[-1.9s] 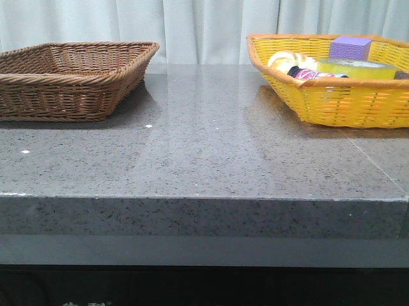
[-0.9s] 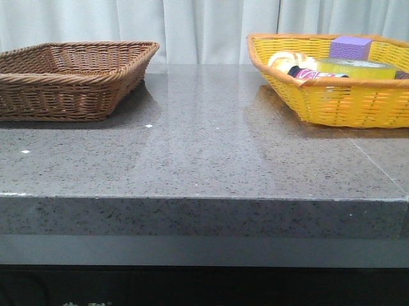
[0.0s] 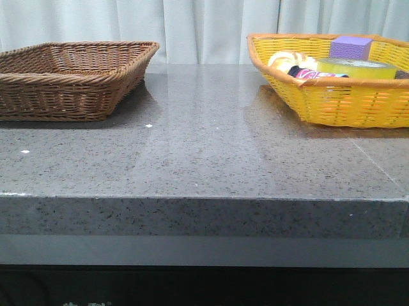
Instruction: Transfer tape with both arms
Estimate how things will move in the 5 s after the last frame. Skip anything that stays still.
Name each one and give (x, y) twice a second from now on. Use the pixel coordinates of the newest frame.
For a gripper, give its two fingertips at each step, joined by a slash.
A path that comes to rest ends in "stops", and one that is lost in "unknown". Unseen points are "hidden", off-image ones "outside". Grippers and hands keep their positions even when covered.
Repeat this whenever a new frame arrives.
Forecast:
yellow tape roll: (357, 80) (357, 80) (357, 80) (357, 80) (357, 80) (357, 80) (361, 45) (300, 12) (223, 44) (194, 94) (192, 109)
robot's right gripper: outside outside outside (406, 11)/outside (375, 48)/outside (365, 74)/(390, 86) (376, 68)/(390, 74) outside (228, 30)/(242, 30) (211, 80)/(225, 78) (202, 60)/(226, 57)

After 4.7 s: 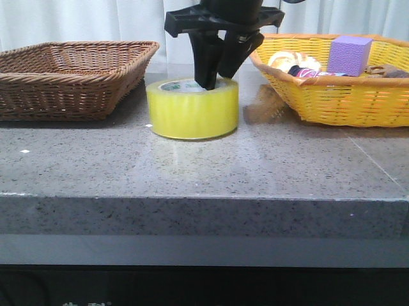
yellow tape roll: (192, 109) (192, 110) (192, 110) (192, 111) (192, 111) (192, 111) (192, 111) (192, 110) (178, 97) (128, 24) (103, 27)
robot's left gripper: outside outside outside outside outside (147, 12)/(165, 21) (185, 73)/(197, 85) (200, 118)/(210, 131) (191, 116)/(197, 121) (165, 19)/(174, 21) (88, 34)/(98, 35)
robot's right gripper: (204, 79)/(225, 76) (208, 3)/(235, 3) outside outside stops

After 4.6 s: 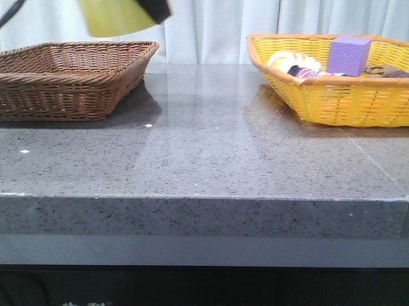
yellow tape roll: (118, 9) (100, 32) (82, 55) (68, 74) stops
robot's left gripper: (144, 14)/(154, 15) (84, 45)/(94, 46) (80, 65)/(98, 67) (62, 12)/(86, 12) outside outside stops

